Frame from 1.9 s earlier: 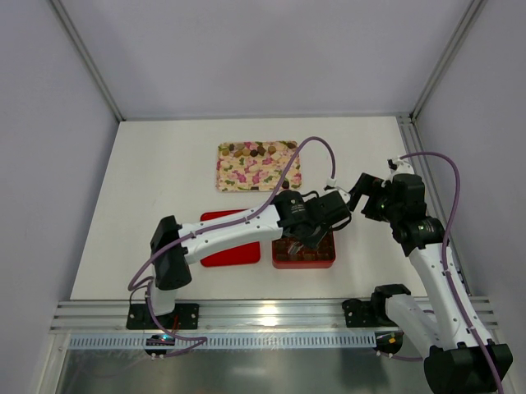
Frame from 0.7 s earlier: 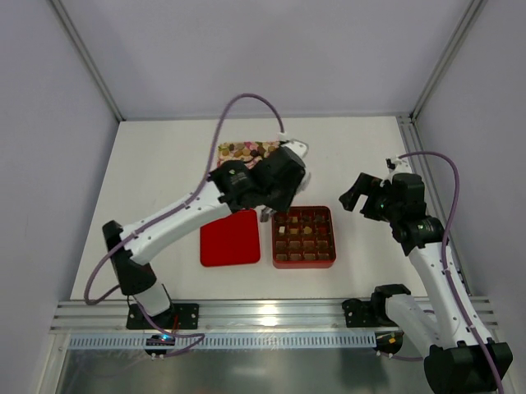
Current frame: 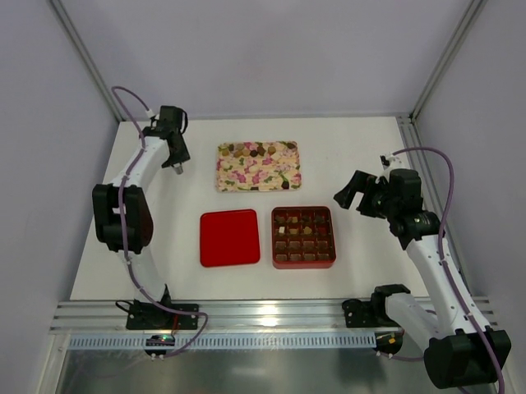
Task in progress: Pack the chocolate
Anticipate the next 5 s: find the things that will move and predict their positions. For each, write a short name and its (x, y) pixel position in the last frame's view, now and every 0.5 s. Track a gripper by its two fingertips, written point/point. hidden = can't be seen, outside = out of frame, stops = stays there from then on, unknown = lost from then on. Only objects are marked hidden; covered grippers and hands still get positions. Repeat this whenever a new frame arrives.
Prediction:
metal tongs: (178, 165) (173, 177) (170, 174) stops
red square lid: (230, 238) (230, 238) (230, 238) (230, 238) (230, 238) (230, 238) (231, 236) (229, 228) (228, 218) (231, 209) (232, 206)
robot's left gripper: (171, 165)/(182, 161) (165, 179)/(182, 172) (163, 185)/(184, 176) (165, 173)/(188, 163) (188, 225)/(202, 220) (197, 231)/(205, 229) (201, 230)/(201, 230) (197, 219)/(197, 219) (198, 214)/(198, 214) (200, 207)/(200, 207) (201, 205)/(201, 205)
robot's right gripper: (336, 196)/(361, 202) (336, 195)/(360, 202) (336, 195)/(361, 202) (330, 197)/(355, 203) (300, 204)/(325, 204) (282, 199)/(308, 198) (266, 198)/(290, 195) (251, 198)/(274, 193) (242, 202)/(264, 196) (233, 202)/(248, 199) (236, 202)/(237, 202)

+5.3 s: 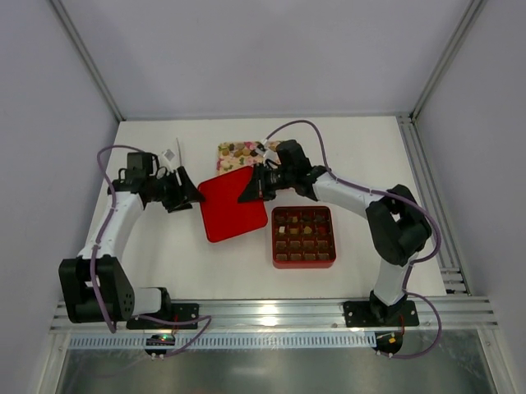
red square lid: (232, 204) (253, 181) (263, 173) (269, 167) (270, 171) (272, 171) (284, 172) (297, 194) (308, 210) (312, 217) (310, 224)
robot's left gripper: (194, 206)/(205, 199) (211, 184)/(234, 193) (257, 199)/(274, 222) (256, 183)/(270, 202) (272, 182)/(277, 193) (276, 179)/(276, 180) (287, 177)/(288, 179) (297, 190)/(299, 191) (302, 207)/(302, 206) (305, 209)/(306, 209) (301, 219)/(301, 218)
robot's right gripper: (238, 201)/(240, 201) (258, 181)/(260, 182) (270, 171)/(271, 173) (277, 168)/(278, 169) (278, 173)/(280, 174) (279, 171)/(281, 174) (303, 138)/(321, 153) (336, 149)/(358, 161) (332, 190)/(355, 199) (326, 206)/(348, 213) (324, 215)/(345, 223)

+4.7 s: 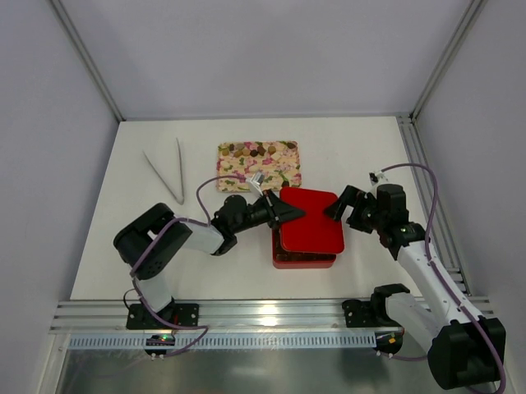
red square lid: (311, 220) (308, 227) (306, 231) (304, 231) stops
robot's left gripper: (304, 212)/(305, 211) (301, 219)/(302, 219) (298, 223)/(299, 222) (293, 224)/(295, 220) (286, 223)/(287, 218) (278, 223)/(279, 218) (271, 225)/(272, 220) (266, 227)/(268, 221) (266, 228)/(267, 222) (267, 228)/(269, 223) (270, 230)/(272, 224)
robot's right gripper: (325, 211)/(346, 219) (322, 216)/(344, 224) (319, 218)/(340, 225) (317, 219)/(337, 227) (315, 221)/(336, 228) (315, 222)/(335, 229) (315, 223)/(334, 230) (316, 225)/(335, 231) (316, 225)/(336, 230) (311, 227)/(332, 231) (311, 227)/(332, 231)

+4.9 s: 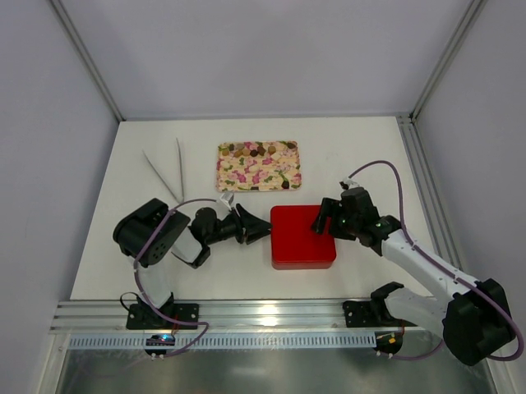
red square lid: (302, 234) (302, 234) (301, 235) (299, 234) (299, 234) (295, 235) (292, 236) (289, 238) (287, 239) (286, 241) (284, 242)
red chocolate box: (302, 238) (302, 239) (301, 239) (299, 238) (299, 238) (295, 239) (292, 240) (289, 242) (287, 243) (286, 245) (284, 246)
robot's left gripper: (270, 230)/(272, 224) (270, 232)/(273, 227) (267, 237)/(273, 231) (265, 239)/(272, 233) (267, 238)/(274, 234) (267, 238)/(273, 234) (261, 234)/(267, 230) (258, 234)/(264, 229) stops
robot's right gripper: (311, 227)/(332, 231) (310, 229)/(332, 232) (309, 229)/(331, 233) (307, 229)/(329, 232) (306, 229)/(327, 233) (308, 234)/(327, 239) (307, 241)/(322, 247) (306, 246)/(319, 251) (307, 250)/(317, 254) (307, 252)/(315, 255) (303, 261)/(316, 267)

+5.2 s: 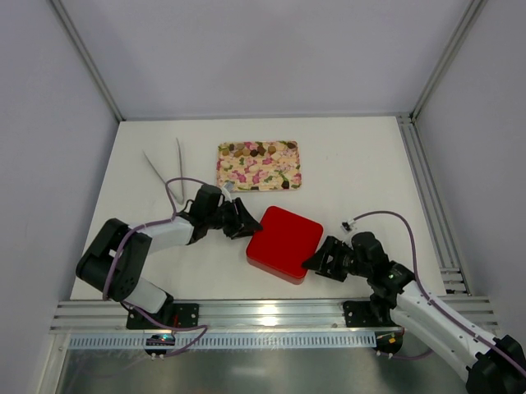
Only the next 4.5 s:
robot's left gripper: (255, 233)/(261, 229) (254, 233)/(261, 229) (254, 232)/(260, 228) (255, 229)/(261, 225) (257, 233)/(264, 229) (256, 235)/(265, 230) (258, 235)/(266, 230) (257, 235)/(266, 231) (250, 240)/(263, 234) (242, 204)/(257, 199)
robot's right gripper: (303, 266)/(315, 272) (296, 274)/(307, 280) (296, 272)/(303, 277) (295, 270)/(301, 275) (307, 252)/(320, 261) (318, 231)/(332, 242) (315, 224)/(323, 231) (315, 221)/(323, 227) (311, 214)/(322, 221) (312, 181)/(329, 189)

